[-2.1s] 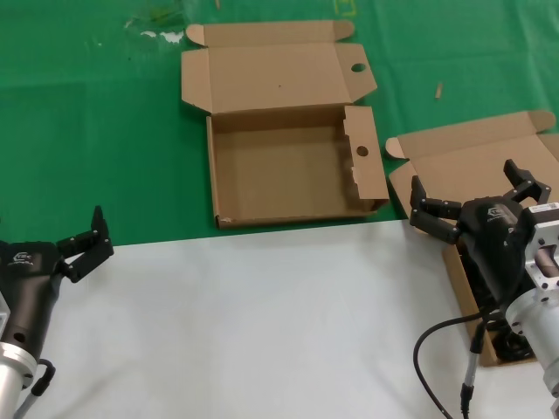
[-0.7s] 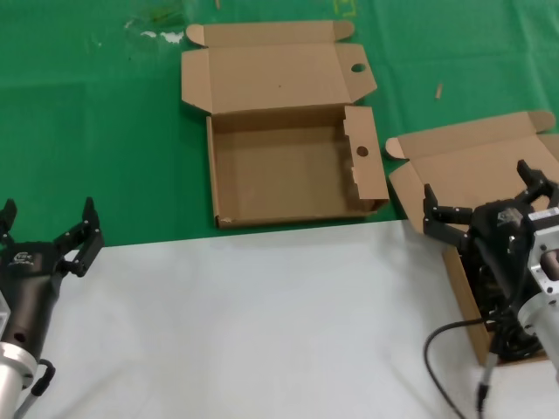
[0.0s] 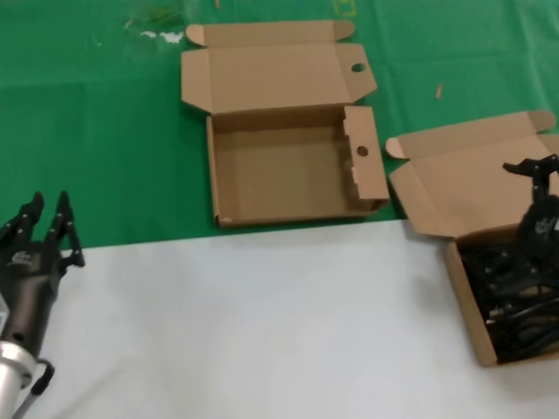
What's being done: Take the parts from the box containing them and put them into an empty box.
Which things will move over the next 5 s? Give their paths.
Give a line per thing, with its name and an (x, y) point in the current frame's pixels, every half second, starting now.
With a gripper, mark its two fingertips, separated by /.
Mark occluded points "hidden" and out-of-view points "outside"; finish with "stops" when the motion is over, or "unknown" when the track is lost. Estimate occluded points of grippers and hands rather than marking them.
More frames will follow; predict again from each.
bundled black power cord: (543, 258) (543, 258) (543, 258) (543, 258) (542, 254) (537, 238) (542, 221) (492, 154) (374, 99) (297, 107) (281, 131)
robot's left gripper: (35, 196)/(63, 196) (46, 195)/(54, 195) stops
robot's right gripper: (464, 261)/(503, 175) (541, 300)/(522, 208) (545, 298)/(511, 217) (536, 286)/(508, 220) (529, 274)/(513, 236) (523, 239)/(518, 223) (539, 224)/(535, 212) (483, 157)/(481, 145) (353, 87)/(350, 74) (279, 114)/(276, 102) (272, 141)/(270, 129)

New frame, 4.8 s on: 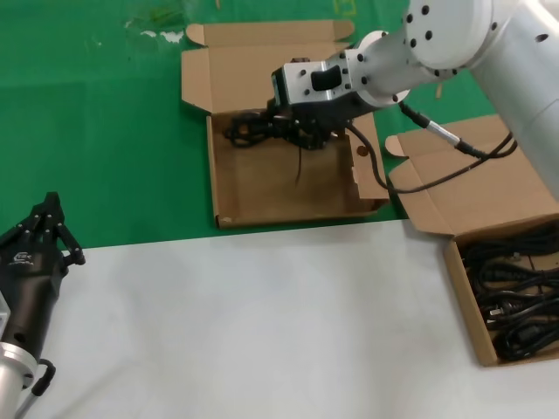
robot's left gripper: (47, 195)/(53, 194) (47, 195)/(53, 194) (47, 195)/(53, 194) (46, 195)/(53, 195) (36, 196)/(63, 196) (15, 201)/(80, 200) (0, 207)/(91, 205) outside/(94, 207) stops
robot's right gripper: (271, 133)/(268, 121) (272, 146)/(270, 130) (264, 111)/(264, 70) (274, 123)/(281, 45) (257, 135)/(282, 46) (258, 138)/(308, 55) (289, 140)/(359, 76) (344, 153)/(426, 113) (407, 178)/(495, 160) (411, 180)/(500, 164) (411, 180)/(500, 164)

